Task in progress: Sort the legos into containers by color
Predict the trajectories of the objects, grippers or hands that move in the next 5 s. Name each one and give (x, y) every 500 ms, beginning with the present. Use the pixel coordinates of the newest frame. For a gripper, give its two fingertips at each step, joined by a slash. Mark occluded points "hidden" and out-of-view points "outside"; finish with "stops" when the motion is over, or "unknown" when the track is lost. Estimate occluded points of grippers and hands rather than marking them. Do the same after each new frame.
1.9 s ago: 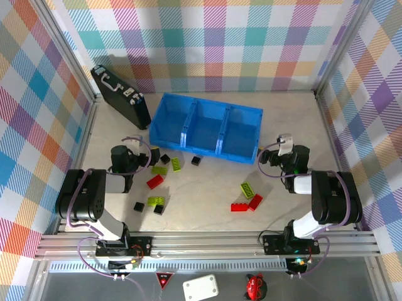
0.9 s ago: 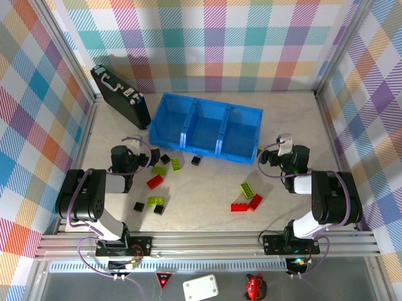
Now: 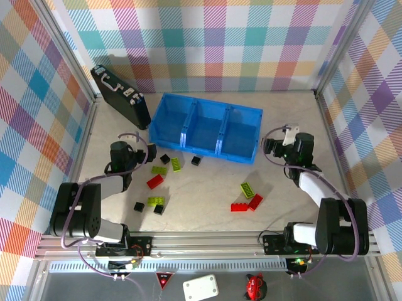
blue three-compartment container: (206, 128) (206, 128) (206, 128) (207, 124) (208, 120) stops
red lego brick: (155, 182) (155, 182) (155, 182) (155, 182) (155, 182) (155, 182) (155, 182) (156, 180) (163, 171) (169, 161) (181, 150)
robot's left gripper: (132, 145)/(152, 145) (131, 145)/(152, 142) (134, 155)/(154, 149) (140, 169)/(158, 162) (141, 177)/(160, 172) (140, 181)/(159, 176) (140, 185)/(158, 174) (146, 186)/(161, 177) (148, 185)/(160, 178) (161, 172)/(171, 163) (176, 155)/(184, 144)
robot's right gripper: (265, 139)/(284, 139) (254, 154)/(269, 156) (249, 168)/(255, 170) (251, 156)/(255, 158) (255, 148)/(259, 150) (254, 150)/(259, 153) (258, 154)/(264, 157) (260, 157)/(266, 160) (259, 157)/(266, 160) (245, 157)/(251, 160) (215, 155)/(221, 157)

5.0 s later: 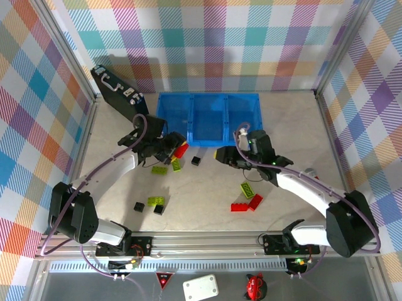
red lego brick: (181, 150) (197, 142) (199, 137) (200, 136) (203, 135) (222, 124) (233, 126) (242, 131) stops
robot's left gripper: (177, 155)/(184, 144) (195, 148)/(201, 135) (197, 143)/(201, 130) (198, 141)/(202, 128) (199, 144)/(204, 127) (189, 148)/(198, 132) (169, 154)/(184, 146) (162, 159)/(179, 151) (162, 159)/(179, 152) (160, 162)/(178, 156) (158, 161)/(176, 158)
robot's right gripper: (214, 155)/(220, 157) (198, 143)/(204, 145) (198, 138)/(203, 139) (199, 135)/(205, 136) (201, 134)/(205, 134) (221, 124)/(225, 125) (238, 123)/(243, 123) (241, 128)/(247, 128) (243, 132)/(249, 132) (242, 125)/(248, 125) (242, 130)/(249, 131)

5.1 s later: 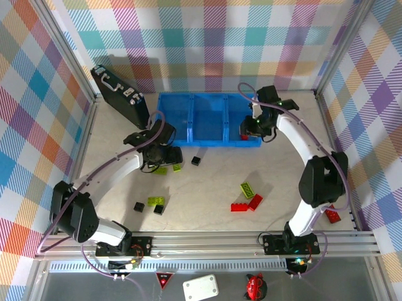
black lego brick: hidden (165, 159) (166, 159) (166, 159) (166, 159) (165, 155) (165, 134) (170, 129) (174, 127) stops
robot's left gripper: (159, 161)/(176, 158) (155, 160)/(169, 156) (158, 160)/(170, 155) (161, 160)/(170, 156) (163, 159)/(169, 156) (160, 154)/(167, 150) (161, 133)/(168, 131) (168, 127)/(175, 126) (172, 124)/(179, 124) stops
robot's right gripper: (243, 133)/(249, 134) (247, 148)/(254, 149) (249, 151)/(256, 152) (252, 154)/(259, 155) (252, 155)/(260, 156) stops

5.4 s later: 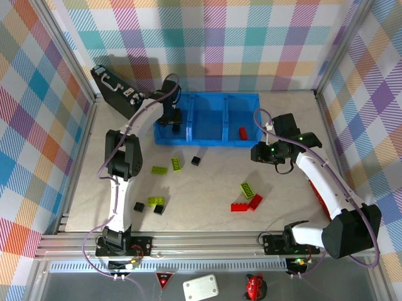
lime green lego brick: (247, 190) (247, 190) (247, 190) (247, 190) (247, 190) (247, 190) (247, 190) (247, 190) (243, 180) (234, 165) (220, 145)
robot's left gripper: (167, 122)/(177, 122) (157, 133)/(168, 132) (143, 143)/(154, 143) (140, 150)/(152, 150) stops
robot's right gripper: (252, 157)/(260, 158) (245, 162)/(253, 163) (240, 174)/(249, 173) (239, 183)/(250, 182) (241, 189)/(251, 186) (241, 188)/(250, 185) (241, 188)/(250, 185) (241, 187)/(249, 185) (240, 182)/(247, 180) (229, 161)/(236, 159) (215, 138)/(221, 138)

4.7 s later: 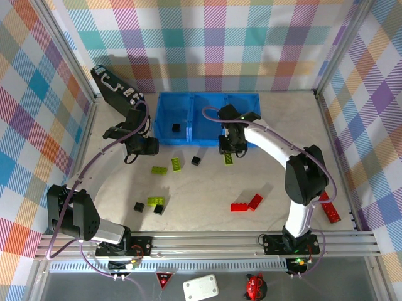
lime green lego brick: (228, 157) (214, 138) (210, 133) stops
robot's right gripper: (224, 152)/(231, 152) (210, 131)/(217, 131) (205, 124)/(211, 124) (205, 131)/(211, 130) (204, 132)/(213, 132) (204, 124)/(214, 124) (214, 142)/(223, 142) (224, 175)/(234, 174) (230, 197)/(243, 197) (234, 205)/(252, 206) (231, 206)/(249, 207)

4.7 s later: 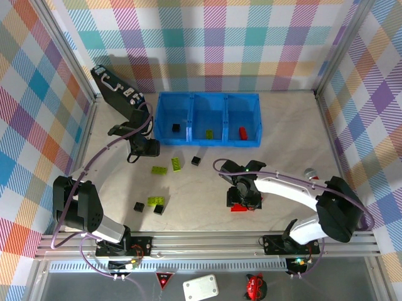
red lego brick: (239, 207) (239, 207) (238, 207) (236, 205) (236, 195) (236, 173) (239, 144) (241, 132) (240, 131) (239, 130) (235, 132)
robot's right gripper: (233, 205)/(251, 206) (231, 207)/(248, 207) (230, 207)/(246, 208) (230, 207)/(245, 207) (227, 197)/(242, 197) (228, 173)/(243, 173) (231, 143)/(246, 144) (235, 131)/(249, 134) (236, 123)/(246, 132) (235, 126)/(242, 136) (235, 126)/(243, 137)

